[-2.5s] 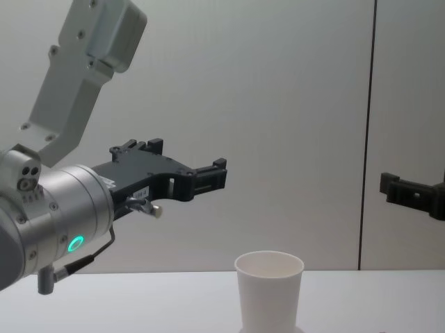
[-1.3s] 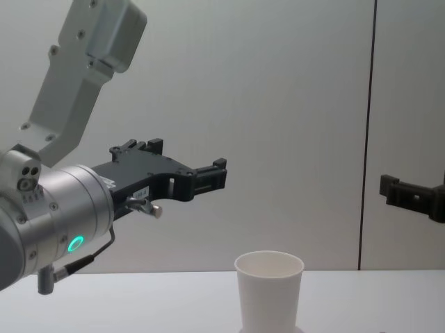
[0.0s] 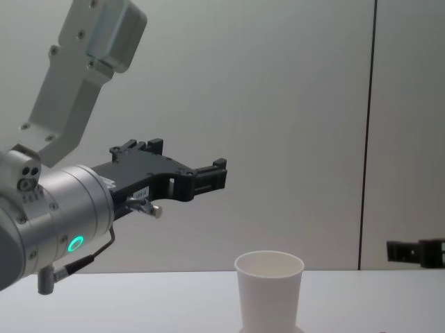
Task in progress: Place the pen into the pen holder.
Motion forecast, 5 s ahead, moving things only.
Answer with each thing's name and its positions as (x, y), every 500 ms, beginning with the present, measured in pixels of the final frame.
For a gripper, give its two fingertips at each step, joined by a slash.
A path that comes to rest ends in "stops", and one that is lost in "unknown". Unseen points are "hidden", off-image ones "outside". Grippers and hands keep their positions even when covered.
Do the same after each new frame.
right gripper: (391, 250)/(444, 248) (376, 274)/(435, 269) (364, 294)/(421, 289) (359, 306)/(414, 300) (356, 317)/(409, 310) (353, 325)/(404, 319) (363, 330)/(393, 327) (371, 332)/(384, 332) (371, 331)/(382, 331) (367, 313)/(378, 311) (360, 272)/(372, 270)

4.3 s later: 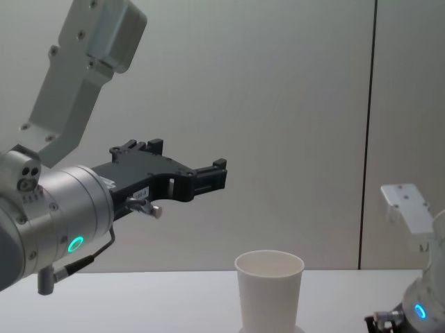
black marker with red ends: hidden hidden (380, 284) (360, 238) (328, 198) (298, 183) (284, 189) (273, 199) (269, 212) (267, 223) (258, 251)
right gripper: (370, 329)/(381, 327) (363, 288)/(375, 287) (355, 246)/(368, 245) (339, 200)/(354, 196) (311, 161)/(326, 156) (284, 146)/(298, 142) (271, 152)/(285, 148) (261, 162)/(275, 157) (257, 174)/(271, 170) (254, 185)/(268, 181) (246, 192)/(271, 188)

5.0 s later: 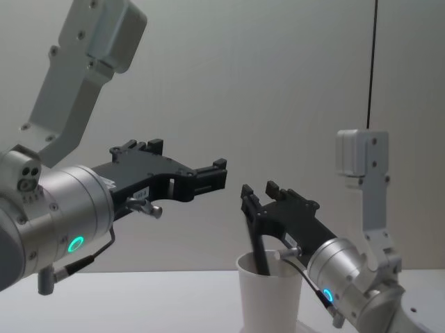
black marker with red ends: (258, 251) (264, 286) (261, 284) (260, 283) (265, 289) (262, 288) stops
left gripper: (157, 145)/(220, 165) (157, 145)/(220, 165) (157, 145)/(220, 165) (157, 145)/(220, 165) (157, 145)/(220, 165) (157, 145)/(220, 165) (157, 145)/(220, 165) (156, 147)/(219, 166) (152, 151)/(217, 170) (145, 168)/(210, 183) (128, 214)/(195, 225)
right gripper: (246, 192)/(271, 188) (236, 196)/(282, 189) (256, 188)/(305, 183) (281, 182)/(333, 179) (326, 187)/(380, 183) (370, 205)/(423, 198) (402, 225)/(444, 216) (420, 238)/(444, 229) (428, 243)/(444, 234) (433, 246)/(444, 238) (434, 246)/(444, 238)

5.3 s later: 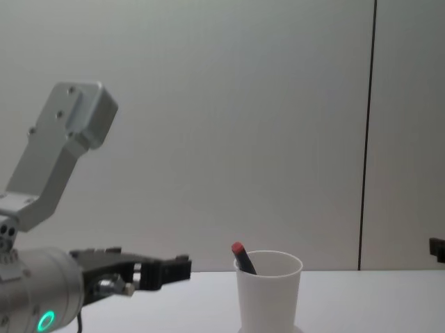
left gripper: (115, 254)/(184, 262) (97, 297)/(164, 309) (90, 321)/(157, 329) (90, 332)/(156, 332) (92, 332)/(155, 332) (98, 332)/(160, 332) (100, 332)/(161, 332) (112, 332)/(146, 332) (114, 332)/(136, 332) (112, 332)/(129, 332) (111, 332)/(121, 332)

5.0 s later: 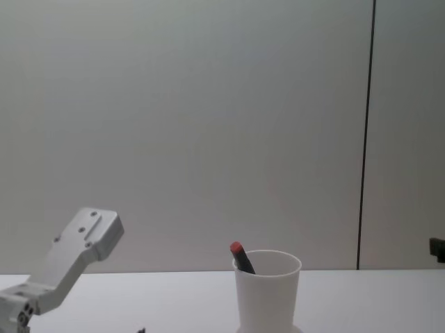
clear pen with black cap: (120, 332) (113, 318) (122, 267) (164, 237) (207, 207) (251, 190) (290, 194) (318, 196) (332, 197) (337, 197) (341, 197)
left gripper: (111, 332)/(121, 332) (99, 329)/(111, 332) (105, 278)/(118, 281) (144, 251)/(157, 255) (183, 224)/(196, 229) (224, 208)/(236, 215) (261, 211)/(274, 219) (289, 214)/(301, 222) (302, 215)/(314, 223) (307, 216)/(319, 224) (310, 216)/(323, 224)
right gripper: (434, 246)/(444, 238) (434, 246)/(444, 238) (434, 246)/(444, 238) (434, 246)/(444, 238) (434, 246)/(444, 238) (434, 246)/(444, 238) (434, 246)/(444, 238) (434, 246)/(444, 238) (435, 244)/(444, 237) (437, 241)/(444, 236) (435, 235)/(444, 236)

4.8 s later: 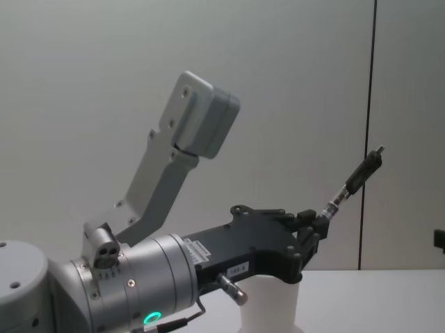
right gripper: (438, 239)/(444, 236) (431, 230)/(444, 236) (425, 222)/(444, 236) (408, 206)/(432, 229) (385, 186)/(410, 216) (363, 173)/(388, 207) (346, 166)/(373, 203) (340, 160)/(367, 198) (339, 154)/(364, 194) (338, 157)/(359, 190) (345, 164)/(358, 183)

